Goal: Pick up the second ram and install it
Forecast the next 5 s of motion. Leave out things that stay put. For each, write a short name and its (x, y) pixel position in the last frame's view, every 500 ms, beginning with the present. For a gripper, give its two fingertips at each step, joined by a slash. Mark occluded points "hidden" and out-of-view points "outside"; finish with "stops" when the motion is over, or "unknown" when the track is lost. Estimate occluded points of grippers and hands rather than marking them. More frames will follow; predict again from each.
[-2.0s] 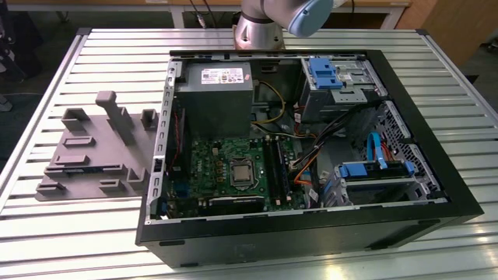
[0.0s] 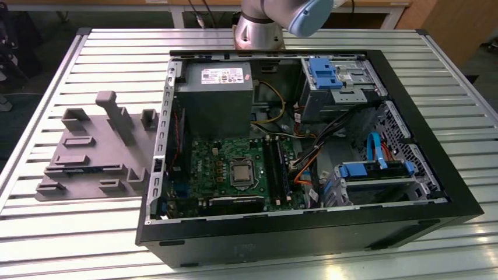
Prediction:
gripper: (24, 87)/(22, 90) (27, 84)/(18, 98) (30, 84)/(19, 103) (34, 89)/(22, 107) (36, 93)/(25, 111) (39, 96)/(28, 115) (41, 100)/(30, 119) (43, 104)/(33, 122) (46, 108)/(35, 126) (48, 113)/(38, 132) (49, 119)/(39, 137)

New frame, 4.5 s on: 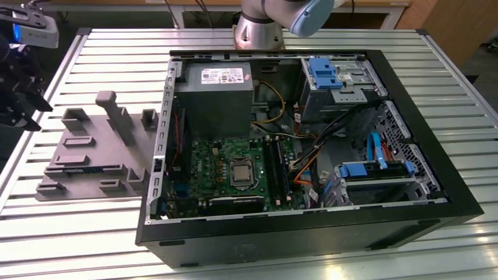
gripper: (48, 113)/(38, 132) (49, 119)/(39, 137) (50, 121)/(40, 139) (52, 122)/(42, 140) (55, 124)/(45, 143) (56, 129)/(49, 143) (58, 132)/(51, 146) (60, 135)/(53, 148) (61, 139)/(56, 149) (63, 142)/(58, 152) (64, 145)/(59, 155)

